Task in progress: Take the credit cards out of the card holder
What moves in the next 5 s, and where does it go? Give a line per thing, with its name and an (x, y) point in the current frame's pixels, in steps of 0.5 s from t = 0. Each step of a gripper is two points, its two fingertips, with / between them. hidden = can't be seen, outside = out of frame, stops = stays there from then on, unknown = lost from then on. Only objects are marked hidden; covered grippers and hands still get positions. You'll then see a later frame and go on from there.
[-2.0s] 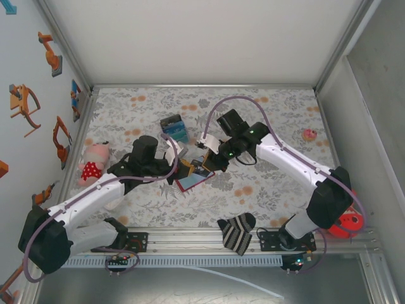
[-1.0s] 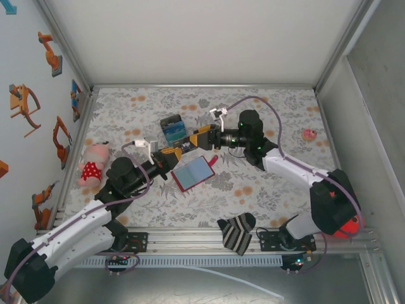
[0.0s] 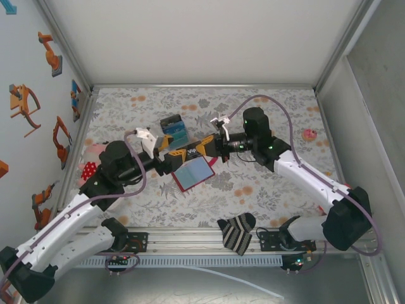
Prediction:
black VIP card: (191, 151) (196, 159) (187, 145) (173, 117) (173, 118) (171, 121) stops
robot's left gripper: (173, 139)/(185, 152) (194, 158)/(194, 158) (185, 146)/(185, 146) (173, 118)/(173, 118) (174, 119)/(174, 119) (171, 118)/(171, 118) (170, 120)/(171, 122) (165, 111)/(172, 122) (152, 127)/(169, 138) (136, 141)/(157, 144) (122, 154)/(143, 151)
robot's right gripper: (197, 148)/(197, 148) (201, 156)/(201, 156) (204, 153)/(213, 138) (210, 139)/(228, 125) (220, 135)/(242, 123) (221, 135)/(243, 124) (221, 135)/(242, 124) (216, 142)/(232, 132) (203, 160)/(216, 150) (193, 170)/(203, 161) (191, 173)/(197, 167)

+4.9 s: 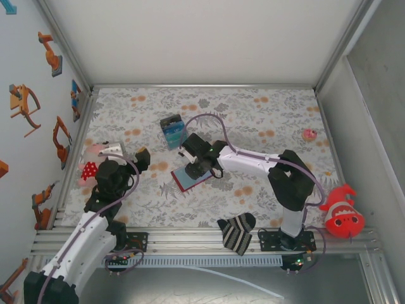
teal credit card: (185, 177) (185, 177) hidden hidden (185, 176) (183, 178) (184, 175) (187, 173) (189, 171) stops
robot's left gripper: (122, 151)/(144, 149) (121, 161)/(142, 156) (119, 164)/(140, 158) (120, 164)/(141, 158) (120, 161)/(141, 156) (126, 159)/(147, 156) (133, 156)/(156, 156) (148, 158)/(170, 163) (165, 160)/(185, 167) stops
robot's right gripper: (191, 172)/(198, 166) (184, 180)/(189, 174) (180, 186)/(188, 176) (182, 184)/(189, 176) (183, 180)/(187, 176) (183, 180)/(184, 179) (185, 176)/(187, 175) (193, 169)/(193, 169) (193, 168)/(193, 168) (196, 166)/(198, 165) (211, 160)/(217, 159)

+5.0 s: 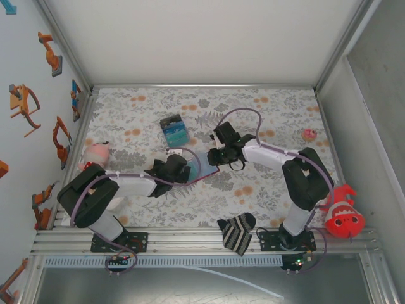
robot's left gripper: (164, 162)/(185, 168) (155, 166)/(176, 169) (155, 168)/(176, 171) (157, 168)/(177, 171) (157, 167)/(177, 171) (156, 167)/(176, 171) (155, 167)/(176, 171) (155, 167)/(176, 171) (155, 166)/(176, 171) (162, 157)/(183, 164) (164, 161)/(183, 169)
robot's right gripper: (211, 160)/(217, 159) (212, 159)/(215, 158) (194, 167)/(197, 166) (191, 172)/(195, 171) (191, 173)/(194, 173) (191, 174)/(192, 174) (189, 173)/(189, 173) (193, 170)/(193, 170) (197, 170)/(197, 170) stops

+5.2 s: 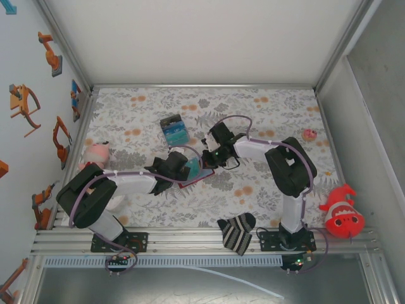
teal credit card: (193, 167) (193, 166) (194, 165) (194, 162) (190, 155) (190, 159) (190, 163) (190, 166) (191, 169) (186, 168) (178, 160)
robot's left gripper: (164, 161)/(183, 169) (164, 161)/(184, 169) (164, 161)/(184, 169) (156, 154)/(178, 159) (140, 149)/(163, 153) (151, 150)/(168, 157) (165, 153)/(176, 164) (185, 159)/(188, 166) (188, 167)/(188, 167) (183, 168)/(183, 168) (172, 161)/(172, 161)
robot's right gripper: (200, 167)/(200, 167) (197, 165)/(200, 166) (194, 167)/(195, 167) (197, 162)/(197, 162) (194, 156)/(194, 156) (196, 159)/(196, 159) (195, 162)/(195, 162) (194, 167)/(194, 167) (196, 168)/(196, 168) (193, 162)/(198, 154) (195, 145)/(203, 139)

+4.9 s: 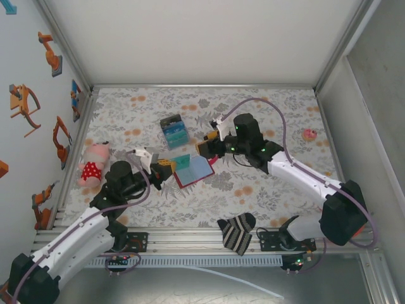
teal credit card: (180, 163) (175, 153) (175, 147) (176, 145) (178, 146) (180, 148) (182, 151) (171, 129) (177, 123) (179, 129) (178, 134)
robot's left gripper: (174, 163)/(174, 163) (168, 154)/(168, 154) (169, 149)/(169, 149) (168, 148)/(170, 149) (161, 138)/(172, 148) (179, 146)/(185, 154) (182, 150)/(182, 151) (173, 130)/(173, 130) (180, 123)/(180, 123) (182, 129)/(182, 129) (181, 133)/(181, 133)
robot's right gripper: (196, 146)/(204, 139) (187, 144)/(192, 140) (179, 152)/(180, 150) (180, 151)/(180, 151) (186, 154)/(186, 154) (186, 158)/(186, 158) (188, 160)/(190, 154) (197, 151)/(206, 143) (205, 146)/(215, 139) stops

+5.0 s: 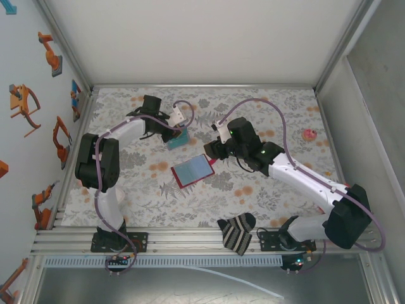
robot's left gripper: (181, 133)/(181, 133) (182, 133)/(182, 133) (180, 131)/(182, 135) (172, 119)/(179, 131) (141, 144)/(161, 150) (119, 154)/(141, 150) (119, 158)/(140, 152) (120, 159)/(141, 153) (120, 157)/(141, 151) (125, 154)/(146, 150) (127, 153)/(149, 149)
robot's right gripper: (206, 146)/(217, 139) (206, 146)/(217, 139) (206, 146)/(217, 140) (203, 153)/(211, 148) (186, 176)/(192, 169) (180, 182)/(187, 173) stops

